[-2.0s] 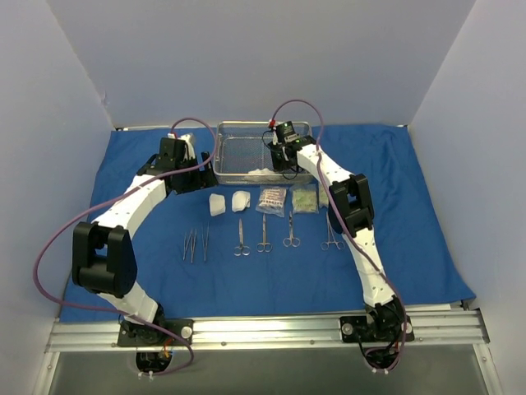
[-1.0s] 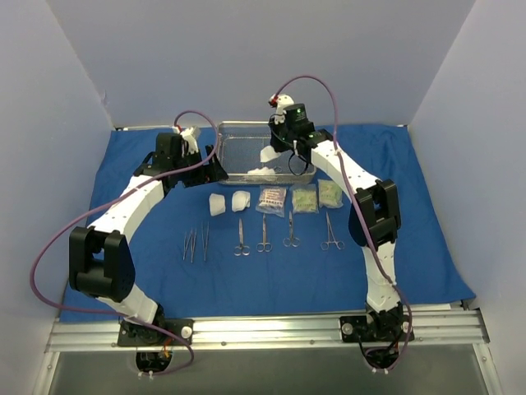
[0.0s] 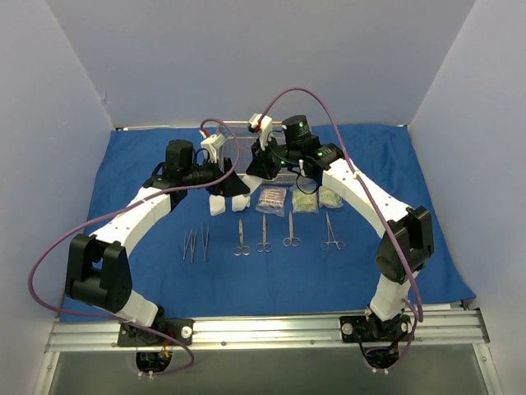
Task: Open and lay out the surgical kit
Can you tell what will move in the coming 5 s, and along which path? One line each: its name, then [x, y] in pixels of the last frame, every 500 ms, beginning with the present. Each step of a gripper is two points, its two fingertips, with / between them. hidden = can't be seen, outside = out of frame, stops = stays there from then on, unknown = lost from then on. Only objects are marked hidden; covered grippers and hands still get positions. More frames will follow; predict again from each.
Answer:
white gauze pad: [251, 184] [249, 186] [233, 191] [194, 201] [199, 205] [201, 200] [195, 204] stops
robot's left gripper: [238, 187]/[250, 189] [243, 183]/[249, 186] [233, 184]/[233, 184] [195, 199]/[195, 199] [198, 201]/[198, 201] [202, 194]/[202, 194] [192, 207]/[192, 207] [188, 212]/[197, 203] [180, 210]/[195, 197] [178, 208]/[194, 195] [175, 204]/[192, 190]
robot's right gripper: [247, 172]/[247, 172] [246, 173]/[246, 173] [249, 167]/[256, 160] [265, 151]/[277, 145] [266, 148]/[278, 142] [268, 152]/[279, 146] [269, 147]/[282, 140] [264, 155]/[277, 146] [263, 170]/[272, 163] [265, 170]/[272, 165] [268, 174]/[271, 171]

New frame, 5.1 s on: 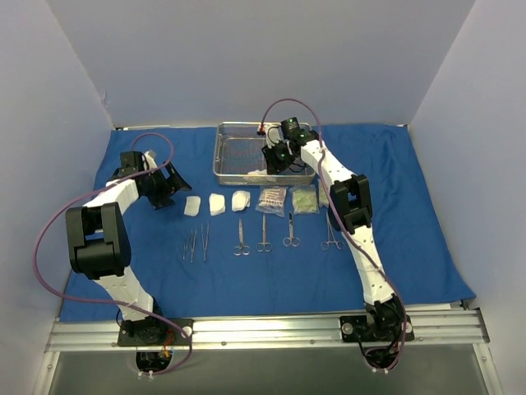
white gauze pad: [265, 172] [265, 172] [266, 161] [265, 164] [247, 172] [245, 173] [243, 170] [240, 170] [235, 171] [216, 179] [171, 196]
robot's left gripper: [174, 202]/[191, 188] [173, 201]/[190, 187] [183, 194]/[201, 182] [215, 172]/[229, 165] [230, 175]/[241, 171] [236, 176]/[245, 175] [234, 175]/[244, 175] [237, 174]/[242, 175] [236, 177]/[236, 177] [221, 183]/[221, 183] [172, 197]/[172, 197]
robot's right gripper: [268, 174]/[269, 173] [267, 172]/[267, 172] [268, 152]/[268, 152] [265, 154]/[265, 154] [245, 162]/[245, 162] [242, 162]/[242, 162] [242, 158]/[242, 158] [238, 160]/[238, 160] [240, 159]/[240, 159] [237, 162]/[258, 145] [278, 152]/[305, 146]

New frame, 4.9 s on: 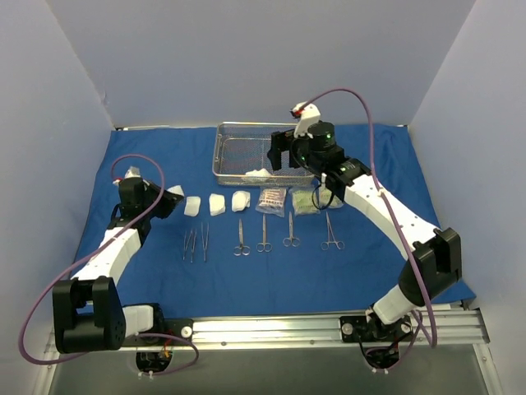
white gauze pad: [174, 193] [163, 204] [163, 191] [169, 196] [170, 199] [170, 202] hidden hidden [170, 203] stops
robot's left gripper: [182, 197]/[182, 197] [168, 208]/[168, 208] [168, 192]/[168, 192] [176, 195]/[176, 195] [175, 208]/[175, 204] [170, 218]/[175, 194] [171, 225]/[182, 201] [168, 232]/[182, 209] [168, 230]/[182, 207] [166, 222]/[181, 199] [164, 219]/[180, 197]
robot's right gripper: [270, 154]/[296, 146] [282, 151]/[309, 146] [282, 152]/[309, 147] [283, 154]/[310, 148] [283, 156]/[309, 149] [276, 152]/[301, 143] [255, 162]/[273, 153] [254, 169]/[262, 164] [257, 172]/[264, 167] [261, 170]/[261, 170] [261, 170]/[262, 170]

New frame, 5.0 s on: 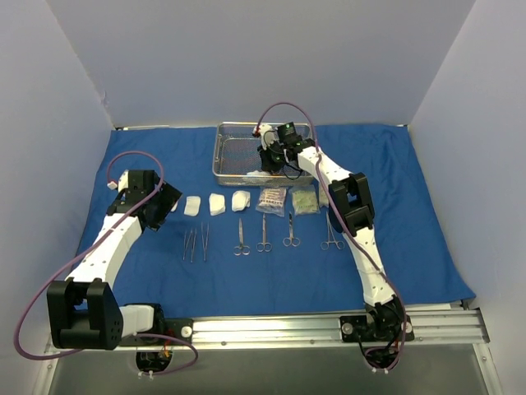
robot's left gripper: [164, 219]/[180, 197] [160, 216]/[177, 194] [156, 217]/[174, 196] [158, 219]/[175, 198] [157, 220]/[174, 199] [156, 219]/[173, 198] [189, 175]/[208, 159] [212, 166]/[222, 159] [215, 167]/[220, 164] stops
robot's right gripper: [262, 170]/[262, 169] [257, 172]/[261, 165] [265, 174]/[267, 159] [263, 177]/[263, 162] [264, 171]/[264, 171] [262, 166]/[263, 164] [259, 163]/[270, 160] [248, 160]/[260, 157] [251, 176]/[264, 172] [259, 178]/[270, 176] [265, 178]/[265, 178]

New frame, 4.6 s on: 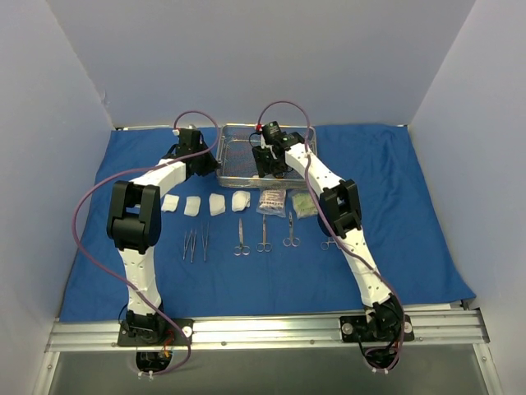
white gauze pad: [260, 177] [257, 162] [255, 146] [252, 142] [245, 154] [238, 161] [246, 169] [253, 187] [239, 202] [233, 202] [229, 200]
white gauze pad: hidden hidden hidden [254, 144] [248, 157] [241, 164] [249, 172] [256, 189] [241, 204] [237, 206] [235, 206]
robot's left gripper: [216, 168]/[220, 165] [216, 167]/[219, 165] [212, 170]/[222, 162] [202, 152]/[217, 138] [227, 176]/[234, 168] [234, 168]/[243, 167] [222, 182]/[236, 178] [211, 212]/[226, 205] [216, 203]/[226, 196] [221, 204]/[231, 198] [230, 202]/[234, 200]
robot's right gripper: [260, 178]/[270, 176] [265, 178]/[265, 178] [255, 146]/[255, 146] [255, 133]/[255, 133] [246, 149]/[246, 149] [237, 155]/[237, 155] [247, 162]/[247, 162] [256, 181]/[256, 181] [242, 196]/[242, 196] [233, 196]/[233, 196] [230, 195]/[230, 195]

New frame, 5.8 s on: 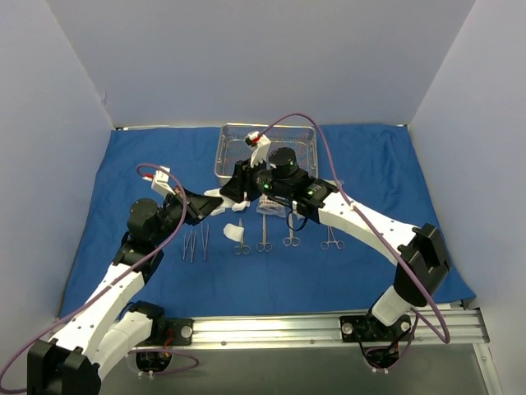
white gauze pad: [217, 197] [156, 205] [143, 192] [138, 187] [143, 196] [145, 204] hidden hidden hidden hidden hidden
white gauze pad: [233, 233] [233, 233] [233, 233] [233, 233] [233, 233] [233, 233] [233, 233] [233, 233] [233, 233] [239, 225] [245, 217]
robot's left gripper: [221, 199]/[221, 199] [162, 205]/[162, 205] [140, 198]/[140, 198] [141, 189]/[141, 189] [146, 196]/[146, 196] [145, 212]/[146, 208] [136, 226]/[143, 203] [150, 224]/[160, 201] [154, 219]/[167, 196] [173, 211]/[187, 192] [215, 202]/[225, 200]
robot's right gripper: [222, 191]/[230, 187] [241, 186]/[265, 180] [239, 206]/[261, 196] [237, 211]/[259, 200] [235, 214]/[257, 202] [233, 221]/[254, 208] [233, 228]/[251, 217] [237, 233]/[247, 228] [240, 232]/[241, 231] [237, 226]/[237, 226] [252, 202]/[252, 202]

